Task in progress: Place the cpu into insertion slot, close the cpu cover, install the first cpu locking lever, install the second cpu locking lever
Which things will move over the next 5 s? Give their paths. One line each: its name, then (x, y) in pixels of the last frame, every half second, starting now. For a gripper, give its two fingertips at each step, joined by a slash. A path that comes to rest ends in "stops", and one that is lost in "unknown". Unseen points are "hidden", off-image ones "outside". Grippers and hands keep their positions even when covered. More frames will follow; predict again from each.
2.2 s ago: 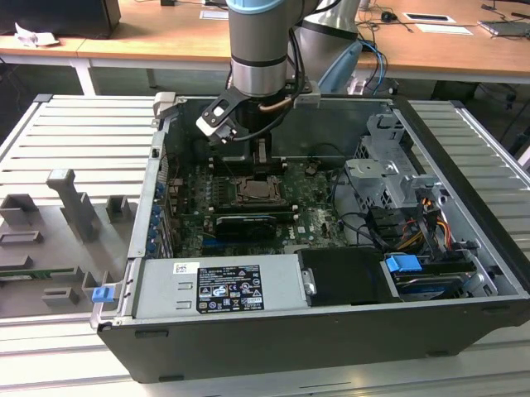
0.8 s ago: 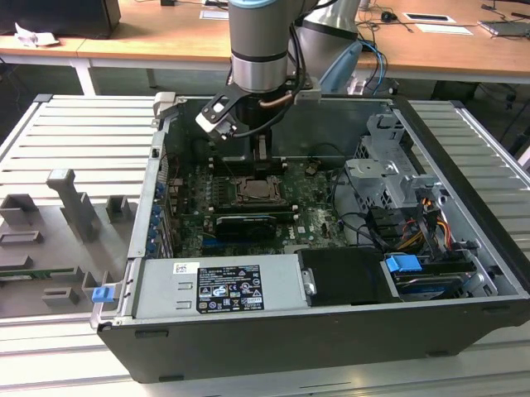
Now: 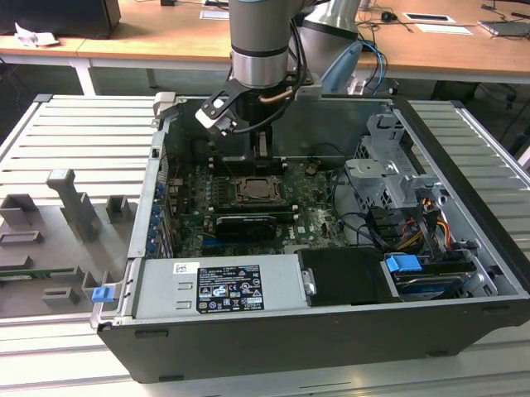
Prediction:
gripper: (260, 179)/(260, 178) (260, 177)/(260, 177) (261, 175)/(261, 174) (261, 170)/(261, 170) (261, 167)/(261, 167) (262, 160)/(262, 160) (262, 156)/(262, 156) (263, 152)/(262, 152) (263, 149)/(263, 149) (263, 152)/(262, 152) (262, 154)/(262, 154)

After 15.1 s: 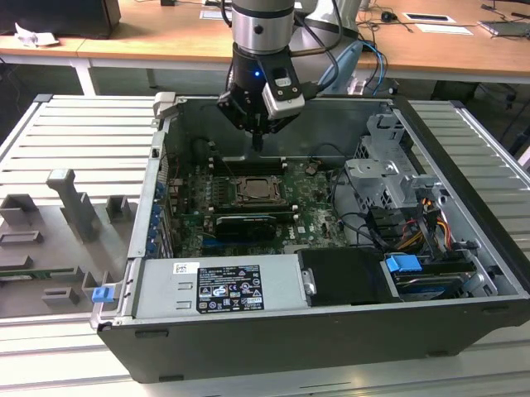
gripper: (257, 153)/(256, 153) (256, 153)/(256, 153) (256, 153)/(255, 153) (255, 153)/(255, 153) (253, 153)/(252, 153) (251, 154)/(250, 154) (249, 155)/(249, 156) (245, 156)/(245, 156) stops

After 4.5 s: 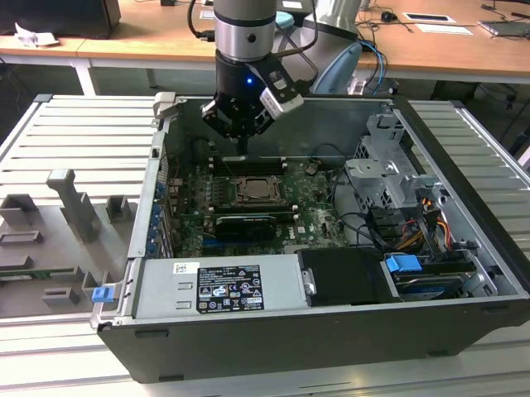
gripper: (241, 157)/(240, 157) (241, 157)/(241, 157) (236, 159)/(236, 159) (224, 162)/(224, 162) (215, 166)/(214, 166) (213, 165)/(213, 165) (212, 165)/(211, 165) (210, 163)/(210, 163) (209, 161)/(209, 161) (213, 161)/(213, 161) (217, 161)/(217, 161)

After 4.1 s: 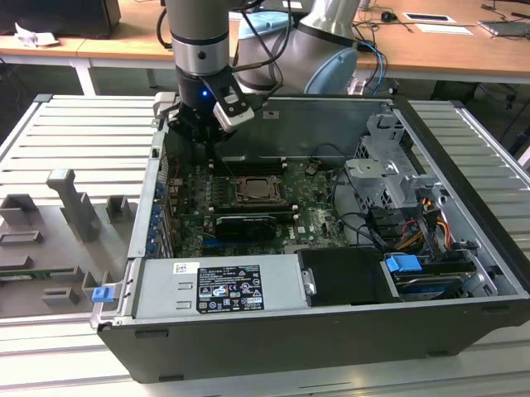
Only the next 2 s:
gripper: (209, 161)/(209, 161) (215, 161)/(215, 161) (218, 162)/(218, 162) (222, 162)/(221, 162) (227, 163)/(226, 163)

